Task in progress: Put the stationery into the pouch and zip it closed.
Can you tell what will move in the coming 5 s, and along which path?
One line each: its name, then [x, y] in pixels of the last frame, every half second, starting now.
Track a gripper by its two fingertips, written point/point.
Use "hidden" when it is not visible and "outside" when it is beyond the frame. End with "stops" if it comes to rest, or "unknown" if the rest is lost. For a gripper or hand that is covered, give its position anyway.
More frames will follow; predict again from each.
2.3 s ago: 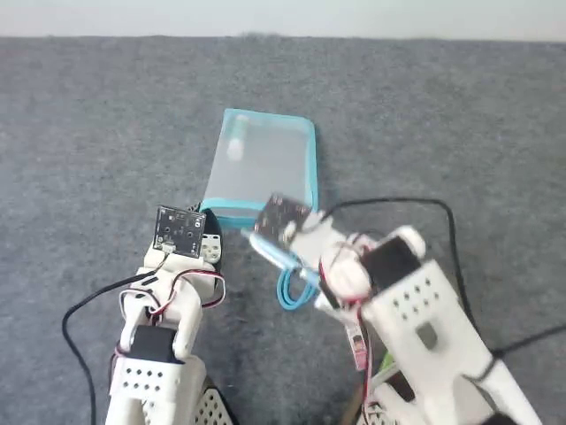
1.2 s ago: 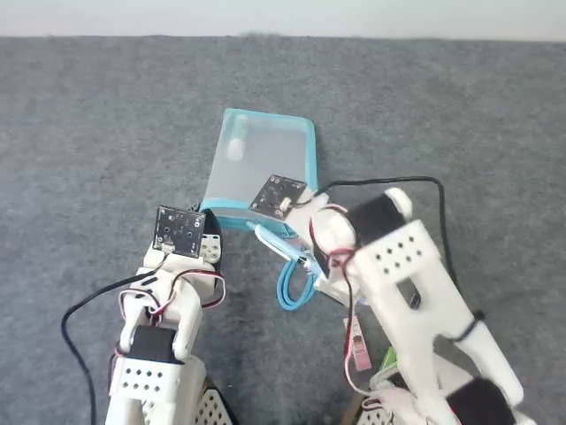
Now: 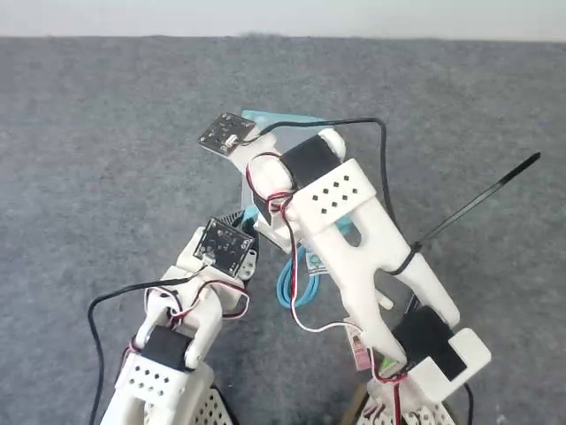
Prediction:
blue-trimmed mesh zipper pouch: [295, 170] [279, 169] [263, 167] [247, 166] [234, 165] [225, 165] [225, 165] [234, 163] [240, 162] stops
light blue pen: [285, 189] [276, 181] [268, 174] [252, 167] [225, 160] [209, 156] [209, 156] [216, 154] [220, 155] stops
pastel yellow and lilac pen: [354, 279] hidden hidden hidden hidden [334, 263] [335, 264] [340, 251] [326, 254] [318, 255] [327, 246]
white and green glue stick: [279, 129] [264, 128] [250, 126] [236, 125] [224, 125] [217, 126] [217, 126] [220, 124] stops
left gripper: [244, 211]/[251, 217] [226, 208]/[233, 212] [208, 205]/[215, 208] [191, 202]/[198, 204] [174, 199]/[181, 202] [164, 197]/[172, 200] [164, 197]/[172, 200] [181, 196]/[189, 199] [191, 197]/[198, 200] stops
right gripper: [271, 212]/[286, 199] [292, 239]/[310, 225] [314, 266]/[335, 250] [331, 282]/[354, 266] [341, 282]/[363, 267] [353, 286]/[369, 275] [356, 293]/[366, 285] [361, 281]/[369, 273] [351, 282]/[359, 273] [347, 282]/[355, 273] [357, 277]/[366, 268]

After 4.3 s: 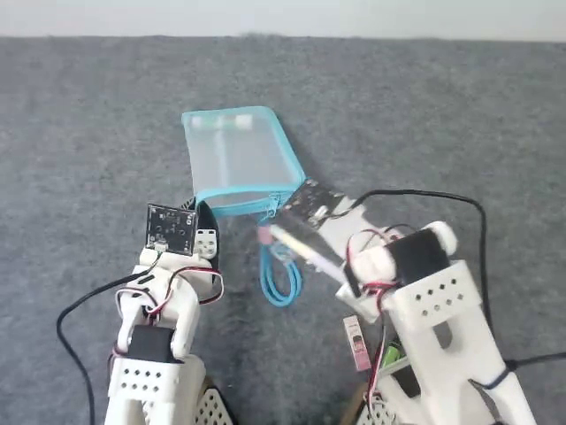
blue-trimmed mesh zipper pouch: [243, 162] [243, 162] [237, 161] [221, 157] [225, 158] [227, 158] [227, 158] [263, 166] [262, 168] [250, 167] [211, 164]
light blue pen: [222, 155] [222, 155] [217, 155] [203, 156] [206, 156] [206, 156] [206, 156] [241, 159] [242, 160] [233, 161] [188, 157]
pastel yellow and lilac pen: [315, 259] [323, 250] [321, 235] [313, 210] [324, 221] [296, 234] [280, 218] [266, 191] [263, 178] [263, 169] [218, 154]
white and green glue stick: [222, 122] [222, 122] [214, 123] [192, 124] [195, 123] [197, 123] [197, 123] [239, 125] [247, 124] [243, 123] [200, 122]
left gripper: [195, 197]/[203, 201] [195, 197]/[203, 201] [194, 197]/[202, 201] [194, 197]/[201, 200] [194, 197]/[202, 200] [194, 197]/[202, 200] [194, 197]/[202, 200] [229, 207]/[236, 211] [218, 208]/[225, 213] [193, 207]/[200, 210] [152, 198]/[160, 200]
right gripper: [343, 284]/[351, 275] [353, 279]/[361, 270] [350, 266]/[359, 257] [336, 239]/[344, 231] [350, 251]/[359, 241] [323, 260]/[332, 250] [305, 243]/[313, 234] [285, 210]/[295, 201] [305, 222]/[319, 213] [335, 246]/[354, 236] [347, 285]/[366, 273]

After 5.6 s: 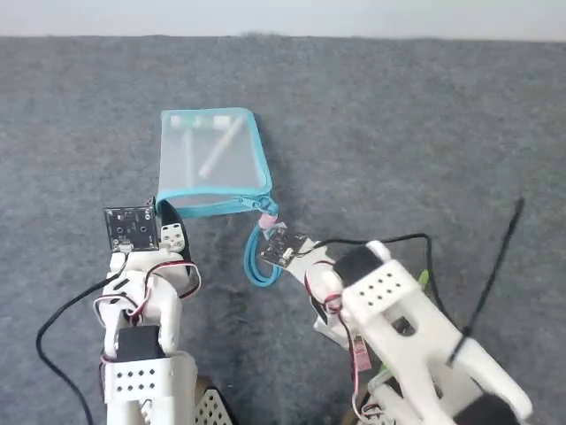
pink rectangular eraser: [357, 343] [357, 343] [360, 350] [362, 351] [363, 351] [362, 352] [361, 353] [361, 356] [368, 364] stops
right gripper: [333, 324]/[351, 310] [337, 329]/[359, 315] [344, 335]/[366, 322] [347, 327]/[370, 316] [348, 318]/[371, 307] [351, 329]/[370, 313] [356, 343]/[366, 323] [366, 351]/[360, 329] [375, 354]/[361, 335] [378, 354]/[364, 335] [375, 356]/[367, 335]

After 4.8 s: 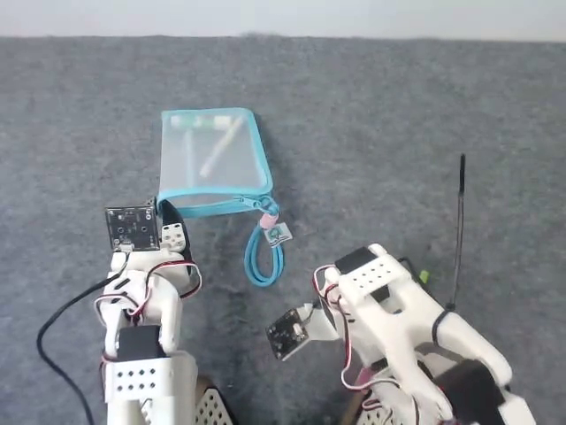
pink rectangular eraser: [370, 365] [367, 364] [358, 345] [357, 342] [354, 341] [362, 314] [373, 280] [383, 246] [419, 234] [356, 238] [356, 238]
right gripper: [379, 355]/[367, 336] [369, 357]/[368, 333] [339, 309]/[351, 290] [357, 332]/[358, 308] [366, 343]/[360, 325] [372, 321]/[371, 307] [378, 293]/[385, 281] [385, 264]/[399, 256] [416, 246]/[432, 241] [353, 249]/[368, 239] [352, 251]/[373, 238]

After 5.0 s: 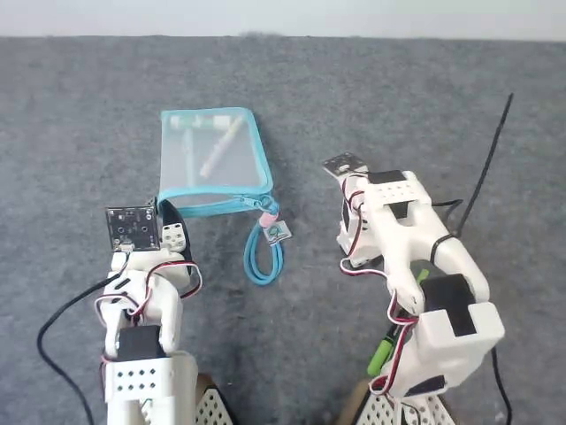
blue-trimmed mesh zipper pouch: [213, 163] [213, 163] [213, 163] [217, 162] [235, 160] [258, 162] [260, 162] [261, 163] [263, 164] [265, 165] [256, 165]
light blue pen: [188, 157] [188, 157] [188, 157] [191, 156] [209, 155] [231, 157] [233, 157] [233, 157] [236, 159] [240, 162] [229, 161]
pastel yellow and lilac pen: [222, 147] [222, 147] [222, 147] [224, 146] [238, 144] [259, 145] [261, 145] [261, 146] [264, 147] [267, 148] [259, 147]
pink rectangular eraser: [356, 238] [356, 238] [356, 238] [363, 234] [327, 246] [287, 242] [284, 226] [284, 221] [283, 210] [279, 189] [266, 188]
white and green glue stick: [201, 122] [201, 122] [201, 122] [202, 121] [210, 120] [232, 120] [233, 120] [233, 120] [235, 122] [238, 125] [231, 124]
left gripper: [156, 197]/[164, 200] [156, 197]/[164, 200] [156, 197]/[164, 200] [161, 197]/[169, 200] [194, 196]/[201, 200] [220, 201]/[228, 205] [221, 201]/[229, 205] [222, 202]/[230, 206] [226, 203]/[234, 208] [238, 207]/[245, 213] [222, 205]/[229, 210]
right gripper: [352, 251]/[373, 238] [356, 253]/[373, 243] [357, 252]/[371, 243] [362, 246]/[376, 236] [331, 262]/[344, 252] [289, 257]/[302, 245] [287, 241]/[299, 229] [287, 235]/[299, 224] [285, 223]/[297, 212] [277, 197]/[293, 187] [312, 193]/[334, 183]

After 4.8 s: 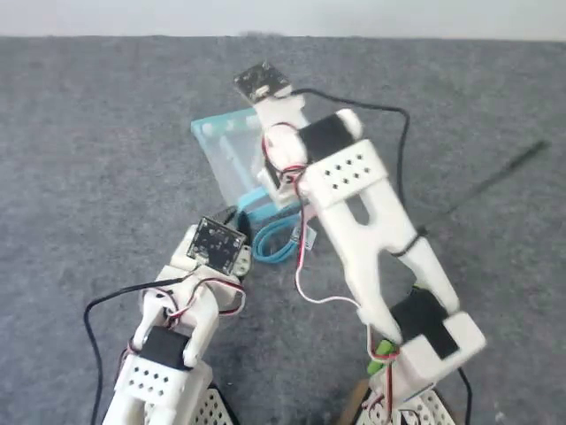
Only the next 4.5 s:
light blue pen: [236, 163] [219, 158] stops
pastel yellow and lilac pen: [264, 147] [252, 147] stops
pink rectangular eraser: [278, 188] [249, 189] [250, 188] [253, 184] [258, 177] [264, 171] stops
green and black marker: [399, 321] [399, 321] [399, 321] [400, 302] [402, 270] [403, 237] [376, 233] [374, 238] stops
left gripper: [236, 206]/[243, 212] [200, 204]/[207, 208] stops
right gripper: [274, 193]/[295, 182] [368, 194]/[391, 186] [392, 291]/[400, 271] [401, 309]/[405, 289] [400, 275]/[406, 261] [399, 240]/[408, 233] [372, 237]/[383, 234] [369, 243]/[385, 239] [371, 257]/[391, 252] [375, 257]/[386, 254]

